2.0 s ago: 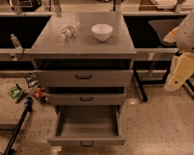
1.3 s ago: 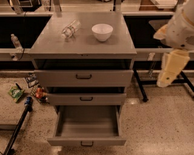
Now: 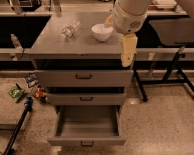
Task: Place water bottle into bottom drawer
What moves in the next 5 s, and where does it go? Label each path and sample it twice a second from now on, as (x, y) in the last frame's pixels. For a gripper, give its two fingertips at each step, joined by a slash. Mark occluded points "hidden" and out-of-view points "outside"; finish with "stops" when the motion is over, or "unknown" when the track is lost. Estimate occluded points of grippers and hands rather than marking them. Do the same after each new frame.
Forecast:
robot gripper with yellow fingers: (105, 26)/(125, 66) (92, 21)/(116, 54) (78, 15)/(108, 43) (72, 20)/(102, 42) (68, 20)/(98, 42) (63, 14)/(93, 38) (57, 10)/(87, 33) (56, 11)/(86, 32) (54, 14)/(83, 33) (54, 20)/(80, 35) (58, 31)/(76, 35)

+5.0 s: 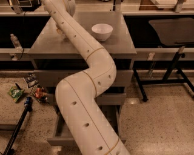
clear plastic water bottle: (71, 29) (71, 30) (71, 30) (73, 26) (75, 21) (75, 21) (75, 20) (77, 48) (82, 73) (85, 91) (85, 96)
robot gripper with yellow fingers: (58, 31)/(76, 35) (59, 33)/(74, 35) (60, 35)/(72, 35) (62, 27)/(74, 33) (65, 20)/(75, 30) (65, 13)/(73, 28) (66, 5)/(72, 26) (70, 35)/(73, 52) (75, 62)/(77, 76) (79, 82)/(81, 93) (79, 86)/(81, 97)

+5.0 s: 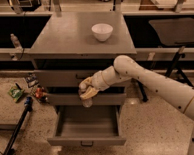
clear plastic water bottle: (85, 96) (88, 102) (91, 108) (94, 114) (95, 116) (95, 118) (95, 120) (96, 122) (96, 123) (96, 125) (94, 125)
robot gripper with yellow fingers: (79, 86)/(81, 97) (84, 93)/(84, 103) (88, 100)/(88, 109) (92, 105)/(90, 114) (94, 108)/(92, 117) (94, 110)/(92, 119) (94, 113)/(92, 120) (95, 115)/(93, 123) (95, 116)/(93, 124) (97, 116)/(93, 126) (101, 112)/(94, 129)

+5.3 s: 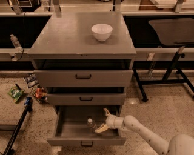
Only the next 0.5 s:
clear plastic water bottle: (92, 125) (82, 127)
robot gripper with yellow fingers: (104, 109)/(95, 131) (117, 106)/(104, 128)

